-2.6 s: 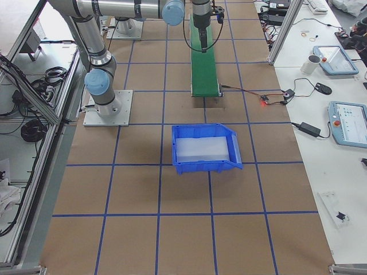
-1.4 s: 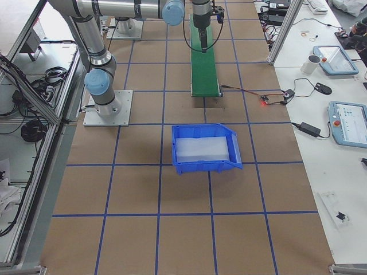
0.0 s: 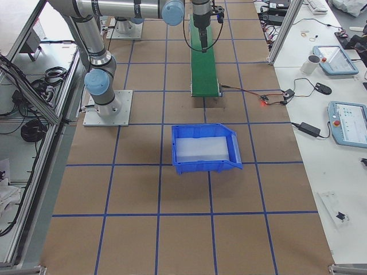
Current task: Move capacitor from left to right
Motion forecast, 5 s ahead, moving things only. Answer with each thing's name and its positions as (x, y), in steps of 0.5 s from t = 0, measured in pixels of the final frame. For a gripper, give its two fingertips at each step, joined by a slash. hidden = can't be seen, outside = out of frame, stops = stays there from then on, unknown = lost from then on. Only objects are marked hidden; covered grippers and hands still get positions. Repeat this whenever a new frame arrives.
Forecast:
robot's left gripper: outside outside outside (191, 2)/(192, 5) (194, 8)/(195, 11) (200, 13)/(200, 16) (201, 18)/(201, 21) (202, 20)/(202, 23) (202, 20)/(202, 23) (203, 18)/(203, 24) (208, 7)/(208, 15)

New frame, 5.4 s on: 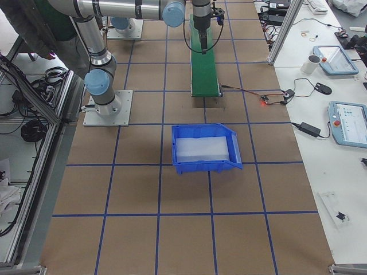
robot's left gripper: outside/(214, 3) outside outside outside outside outside outside outside stops
robot's right gripper: (203, 43)/(204, 54) (200, 48)/(202, 60) (202, 55)/(204, 67) (205, 59)/(206, 71) (207, 63)/(208, 74) (207, 63)/(207, 75) (206, 61)/(206, 73) (204, 63)/(204, 75) stops

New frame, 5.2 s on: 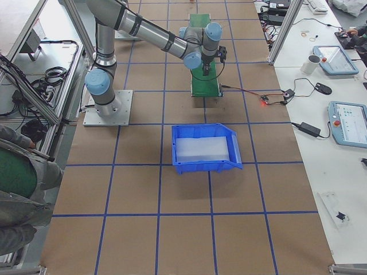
small dark capacitor: hidden (208, 76) (208, 76) (210, 74) (211, 77) (211, 90) (207, 107) (201, 126) (202, 139) (204, 145) (207, 147)
robot's right gripper: (204, 63)/(204, 75) (207, 65)/(207, 76) (206, 69)/(206, 78) (204, 70)/(204, 75) (209, 73)/(209, 77) (209, 91)/(209, 95) (202, 110)/(203, 115) (196, 127)/(197, 132) (197, 138)/(198, 143) (200, 141)/(200, 147) (205, 141)/(206, 147)

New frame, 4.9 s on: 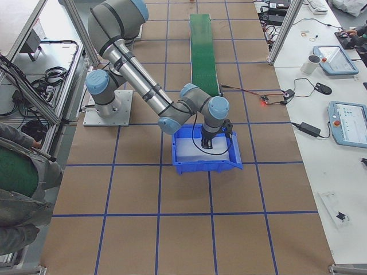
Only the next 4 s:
robot's right gripper: (204, 141)/(205, 147) (208, 140)/(210, 149) (209, 132)/(212, 148) (205, 116)/(206, 132) (202, 81)/(202, 95) (204, 52)/(203, 65) (202, 41)/(202, 53) (201, 37)/(200, 49) (201, 36)/(200, 48)

